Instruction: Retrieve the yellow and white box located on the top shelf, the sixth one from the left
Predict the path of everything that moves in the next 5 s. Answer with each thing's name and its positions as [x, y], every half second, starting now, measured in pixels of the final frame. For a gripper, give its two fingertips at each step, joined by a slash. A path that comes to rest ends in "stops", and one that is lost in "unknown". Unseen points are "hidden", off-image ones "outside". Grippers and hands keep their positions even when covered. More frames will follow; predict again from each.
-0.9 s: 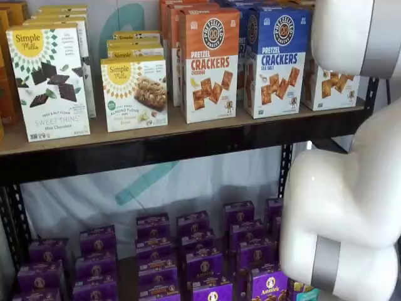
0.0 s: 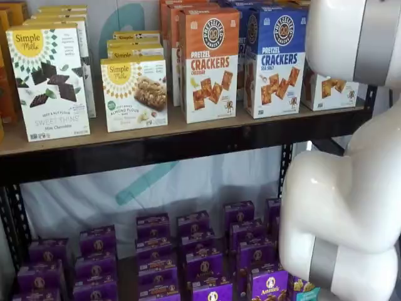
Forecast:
robot gripper: outside outside outside outside [333, 38]/[392, 37] [325, 39]/[382, 38] [321, 40]/[375, 38] [320, 40]/[372, 38] [321, 40]/[368, 38] stops

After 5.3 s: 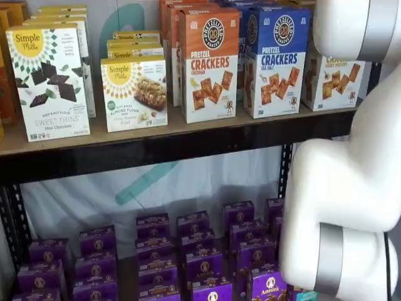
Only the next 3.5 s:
yellow and white pretzel crackers box: [336, 57] [336, 57] [338, 56] [339, 55] [341, 55] [344, 63] [347, 70] [349, 77]
robot gripper: [323, 40]/[367, 38] [323, 40]/[367, 38] [324, 38]/[368, 37] [325, 37]/[369, 36] [327, 38]/[371, 36] [329, 45]/[376, 43] [331, 52]/[381, 50] [332, 58]/[385, 55]

